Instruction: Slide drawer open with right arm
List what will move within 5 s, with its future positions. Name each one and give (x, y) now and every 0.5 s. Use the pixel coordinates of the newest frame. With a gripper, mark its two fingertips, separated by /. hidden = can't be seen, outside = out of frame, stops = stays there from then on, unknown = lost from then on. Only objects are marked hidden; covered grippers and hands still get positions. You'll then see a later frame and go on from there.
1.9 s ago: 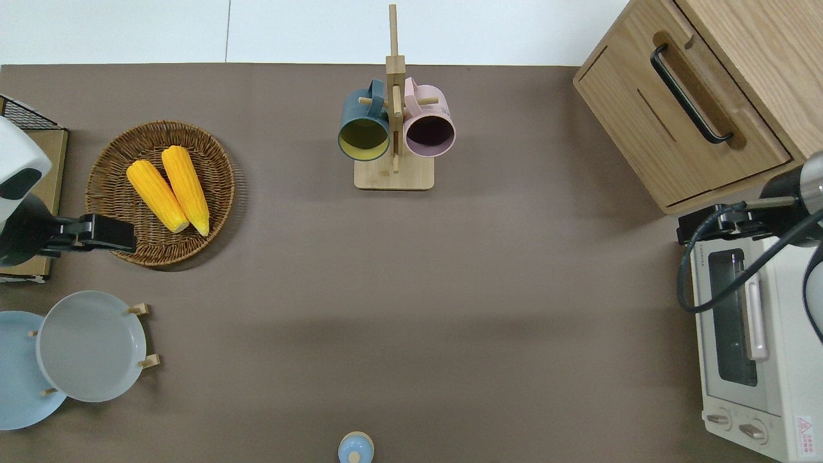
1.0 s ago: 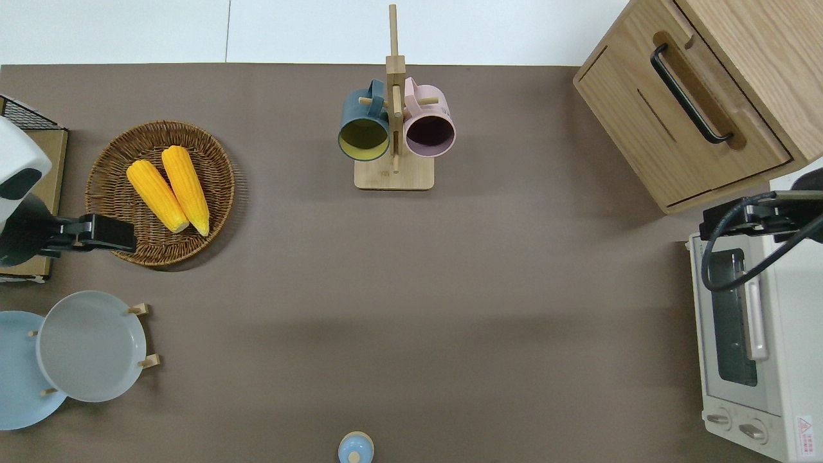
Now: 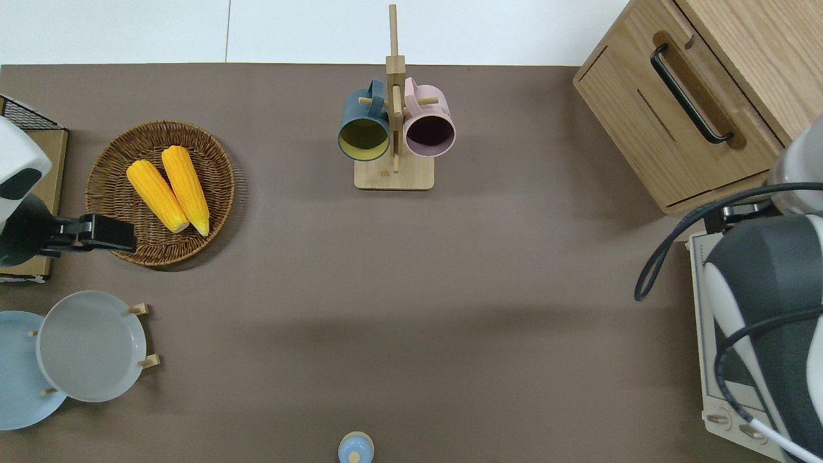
right gripper: (710, 229)/(707, 216) (761, 186)/(764, 191) (786, 151)/(792, 166) (770, 131)/(776, 145) (729, 121)/(737, 134) (713, 106)/(719, 115) (697, 95)/(704, 104) (694, 80)/(700, 89) (699, 62)/(705, 71) (693, 57)/(700, 66) (682, 67)/(688, 76)

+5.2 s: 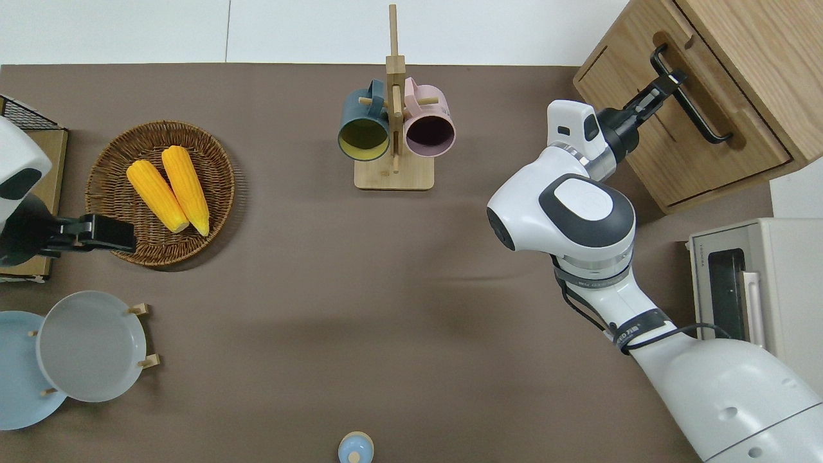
wooden drawer with black handle: (779, 48) (779, 48) (772, 52) (742, 72) (719, 86) (696, 101) (675, 114) (667, 120) (654, 128) (641, 136) (634, 140)
small green carton: hidden hidden hidden (715, 108) (694, 121) (674, 135) (655, 147) (646, 153) (634, 161) (621, 170) (615, 172)
right gripper: (676, 72)/(683, 81) (676, 72)/(683, 81) (670, 77)/(676, 86) (640, 96)/(646, 105) (617, 113)/(623, 122) (594, 130)/(599, 139) (573, 145)/(578, 154) (565, 153)/(570, 162) (553, 161)/(559, 170) (540, 168)/(547, 177) (539, 169)/(546, 178)

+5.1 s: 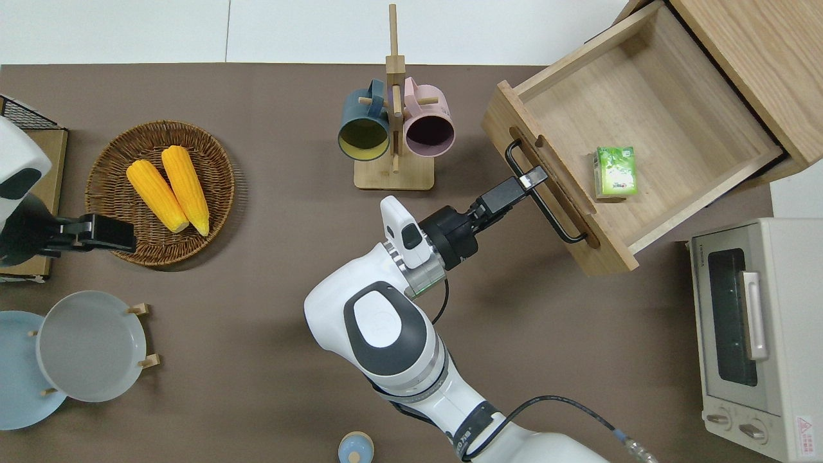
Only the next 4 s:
right gripper: (540, 168)/(547, 177) (537, 178)/(544, 188) (536, 184)/(543, 194) (589, 205)/(594, 219) (641, 215)/(644, 231) (632, 218)/(632, 219) (597, 225)/(597, 208) (626, 224)/(626, 208) (656, 224)/(656, 207)

